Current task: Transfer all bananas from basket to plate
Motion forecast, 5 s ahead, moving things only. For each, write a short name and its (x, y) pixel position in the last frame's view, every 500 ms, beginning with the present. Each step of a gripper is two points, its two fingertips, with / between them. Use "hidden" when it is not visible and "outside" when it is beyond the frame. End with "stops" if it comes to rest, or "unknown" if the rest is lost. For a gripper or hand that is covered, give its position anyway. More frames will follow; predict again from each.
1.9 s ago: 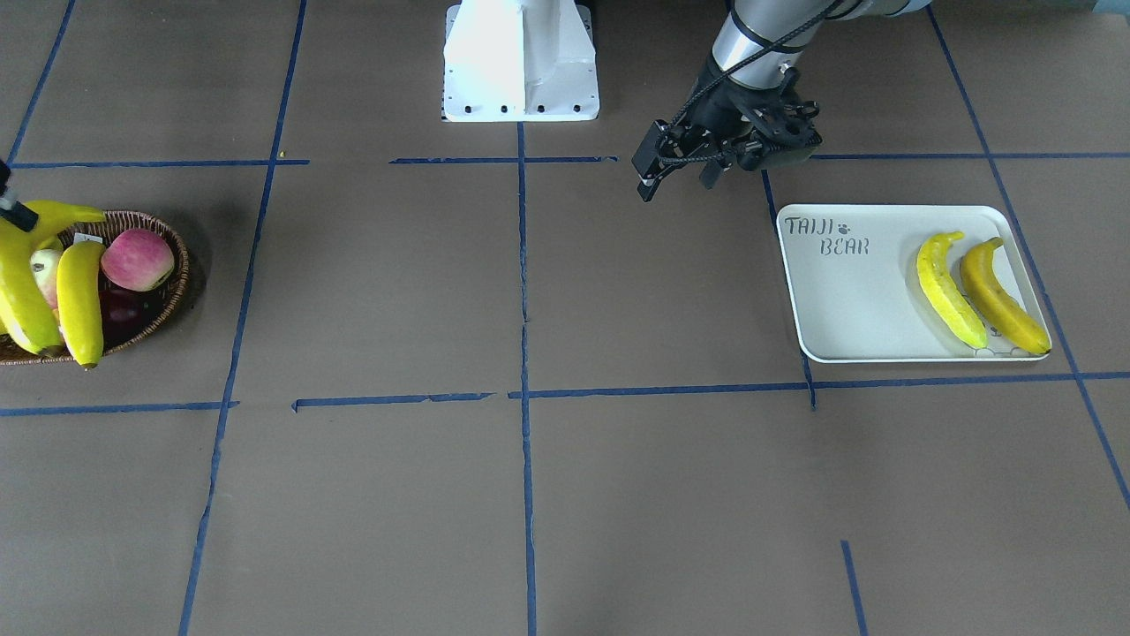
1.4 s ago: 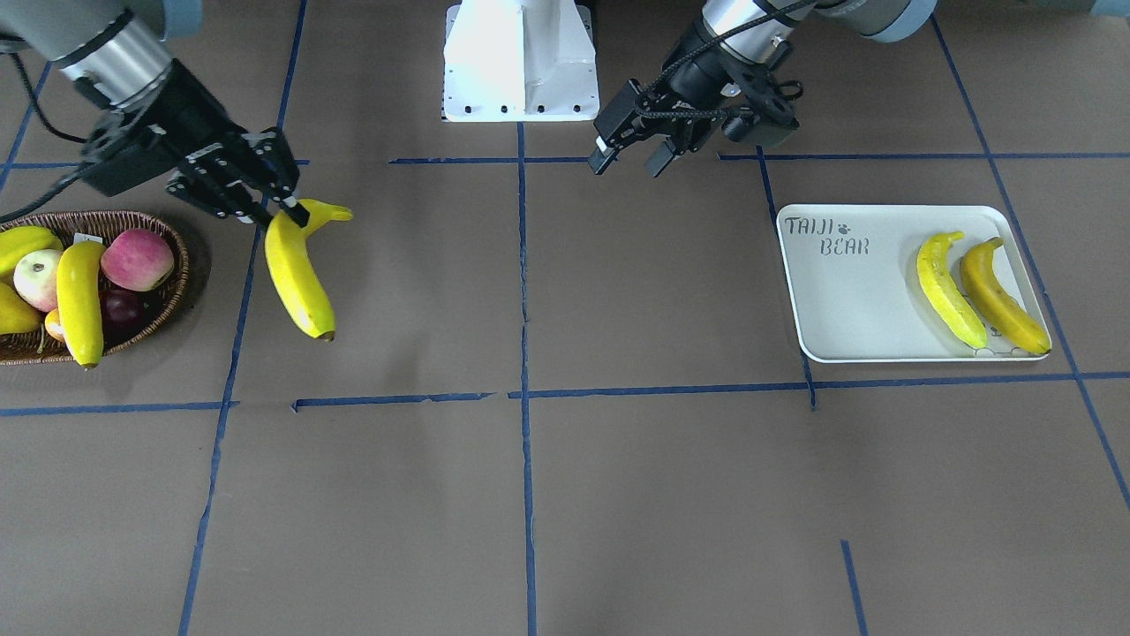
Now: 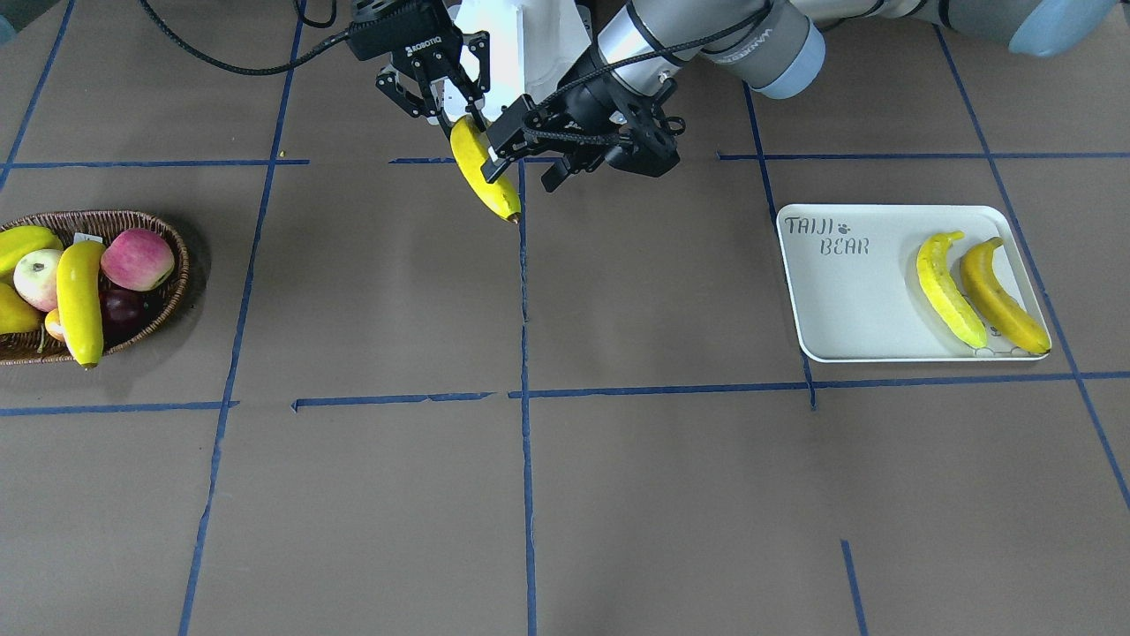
yellow banana: (482, 170) (485, 170) (488, 173) (493, 179) (558, 200) (718, 248) (861, 286) (899, 276) (899, 287) stops
robot's left gripper: (543, 187)/(487, 177) (514, 184)/(460, 175) (490, 192)/(459, 187) (484, 195)/(465, 192) (535, 238)/(514, 238) (718, 302)/(698, 305) (868, 315)/(848, 317) (902, 303)/(882, 306) (915, 304)/(886, 310) (915, 279)/(855, 288) (838, 228)/(775, 242)
robot's right gripper: (480, 127)/(454, 136) (481, 125)/(455, 134) (481, 121)/(455, 130) (487, 111)/(441, 129) (489, 79)/(424, 107) (478, 61)/(413, 92) (467, 64)/(401, 95) (372, 103)/(304, 126) (327, 126)/(257, 146) (290, 144)/(218, 160) (227, 160)/(155, 176)

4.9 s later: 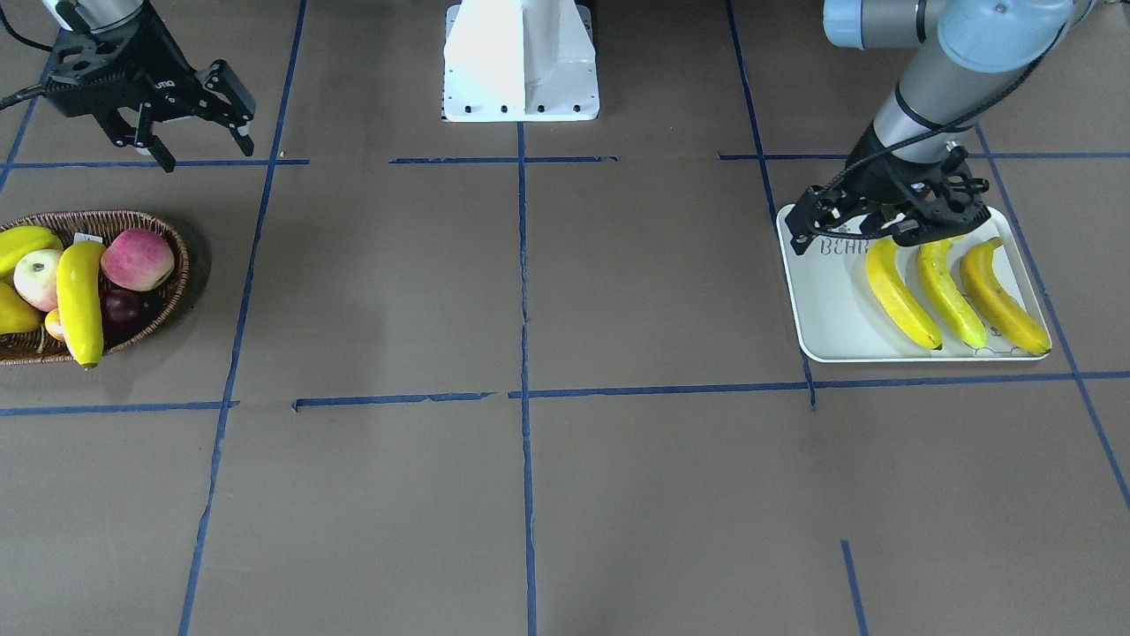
yellow banana: (79, 302) (79, 302) (79, 302) (77, 304) (75, 305) (69, 299) (59, 287) (118, 270) (224, 249) (330, 228) (414, 197)
robot's left gripper: (864, 236)/(801, 250) (797, 213)/(734, 229) (789, 211)/(727, 227) (788, 209)/(726, 225) (788, 208)/(726, 223) (789, 208)/(727, 224) (788, 209)/(725, 225) (783, 210)/(721, 225) (763, 205)/(701, 218) (705, 197)/(648, 200) (648, 191)/(596, 182)
robot's right gripper: (250, 153)/(178, 168) (148, 206)/(72, 224) (108, 247)/(32, 263) (100, 264)/(25, 277) (95, 269)/(38, 279) (96, 270)/(49, 278) (91, 263)/(61, 269) (40, 216)/(7, 223) (110, 210)/(81, 221) (339, 192)/(312, 202) (458, 144)/(433, 157)

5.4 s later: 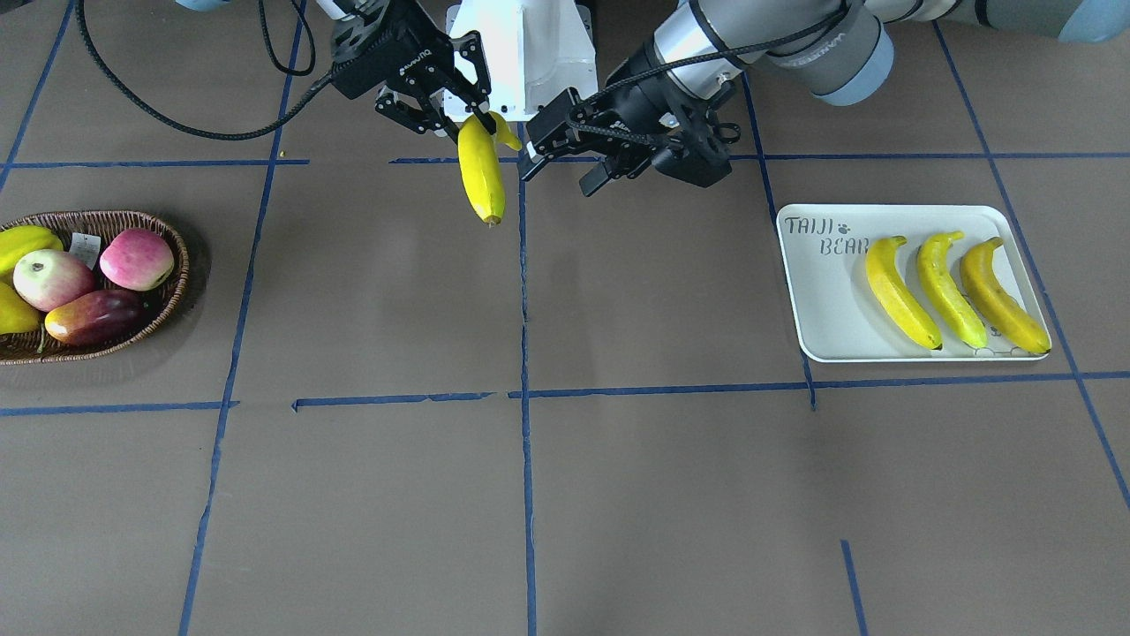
yellow banana: (482, 168) (487, 166) (492, 164) (496, 165) (501, 169) (577, 249) (701, 277) (799, 278) (818, 278) (837, 279) (840, 281)
robot's left gripper: (580, 190)/(523, 174) (533, 189)/(473, 172) (515, 182)/(459, 165) (493, 178)/(469, 171) (497, 183)/(473, 176) (565, 272)/(542, 271) (716, 324)/(693, 328) (822, 291)/(801, 298) (844, 291)/(824, 300) (852, 298)/(832, 308) (861, 287)/(813, 307)
robot's right gripper: (490, 128)/(466, 142) (500, 120)/(476, 135) (501, 118)/(477, 133) (501, 114)/(477, 129) (510, 94)/(456, 130) (498, 72)/(438, 114) (477, 62)/(418, 105) (473, 71)/(414, 112) (473, 77)/(413, 116) (473, 79)/(413, 118) (465, 86)/(404, 124)

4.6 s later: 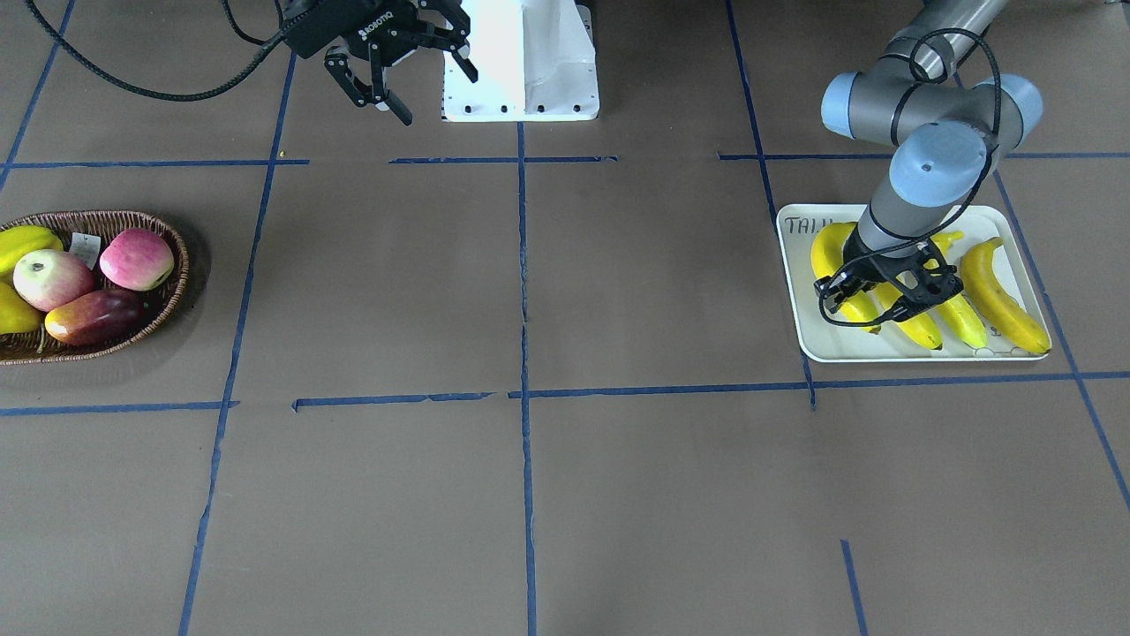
robot's left gripper: (851, 299)/(831, 308) (861, 283)/(810, 303) (935, 262)/(871, 276) (1049, 258)/(976, 270) outside/(1128, 245) outside outside outside stops
robot's right gripper: (472, 79)/(413, 118) (458, 91)/(397, 128) (326, 143)/(254, 170) (47, 216)/outside outside outside outside outside outside outside outside

